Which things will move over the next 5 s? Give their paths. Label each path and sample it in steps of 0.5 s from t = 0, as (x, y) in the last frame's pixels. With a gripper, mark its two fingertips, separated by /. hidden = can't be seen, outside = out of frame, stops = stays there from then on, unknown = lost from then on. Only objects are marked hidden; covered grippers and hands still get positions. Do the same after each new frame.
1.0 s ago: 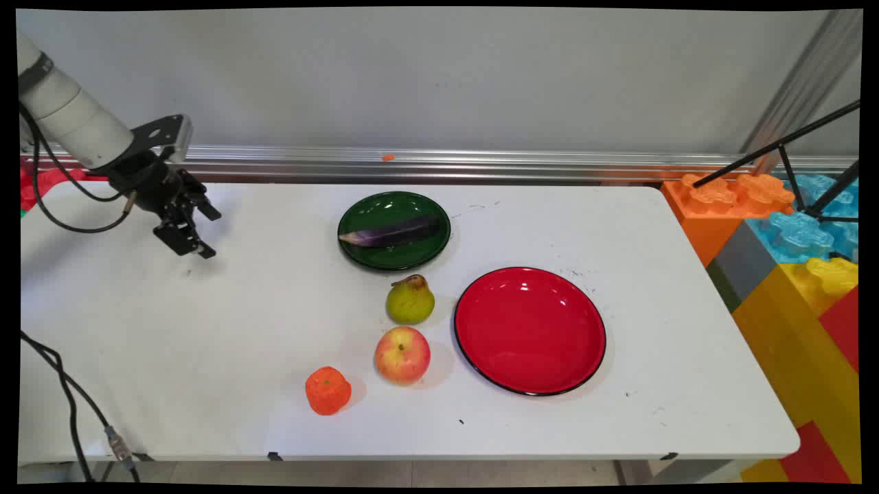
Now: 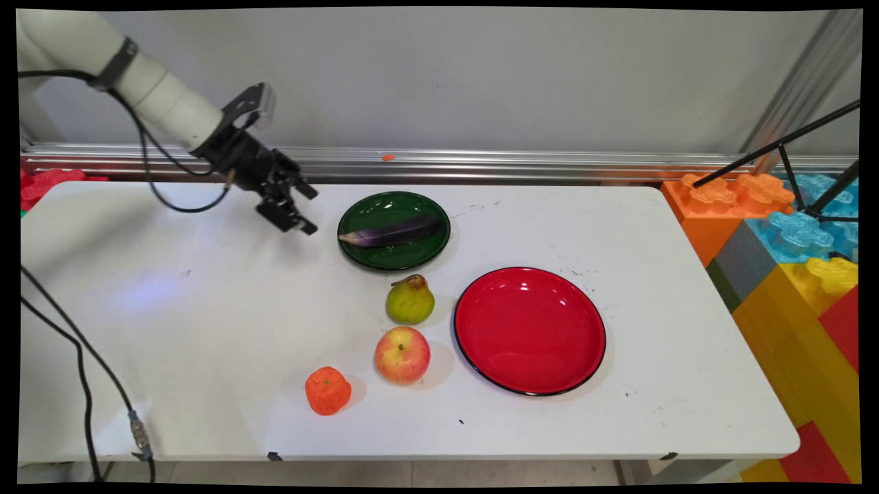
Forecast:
purple eggplant: (391, 232) (391, 232) (391, 232) (391, 232) (391, 232) (391, 232) (392, 229) (392, 222) (390, 215) (386, 209) (375, 206)
robot gripper: (312, 231)/(313, 195) (342, 229)/(343, 196) (372, 228)/(374, 196) (384, 234)/(386, 203) (396, 239)/(397, 209) (400, 238)/(403, 214) (401, 233)/(404, 213) (400, 226)/(403, 207) (400, 218)/(403, 200) (395, 210)/(398, 194) (384, 206)/(387, 191)

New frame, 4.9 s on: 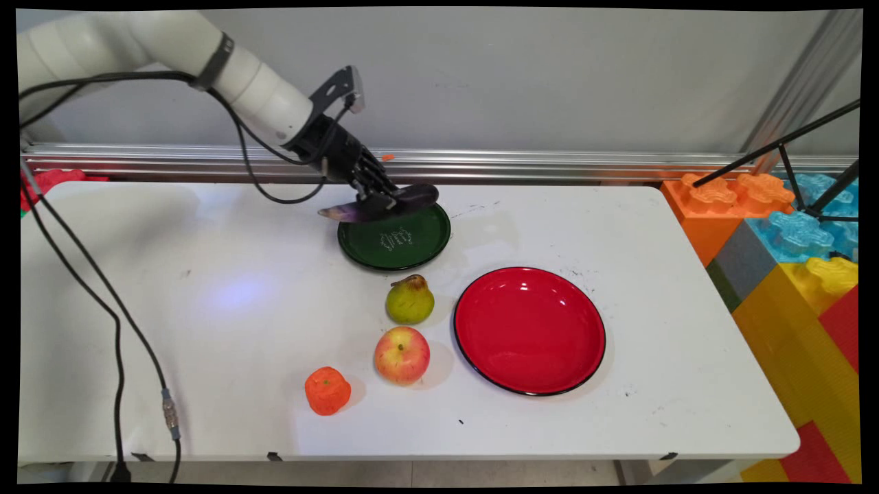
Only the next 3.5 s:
purple eggplant: (382, 204) (356, 210) (333, 236) (324, 266) (331, 284) (338, 293) (340, 301) (342, 310)
robot gripper: (391, 204)/(394, 189) (365, 210)/(369, 195) (343, 236)/(348, 220) (336, 267)/(341, 250) (345, 284)/(347, 267) (353, 294)/(352, 273) (358, 303)/(352, 278) (362, 312)/(353, 282)

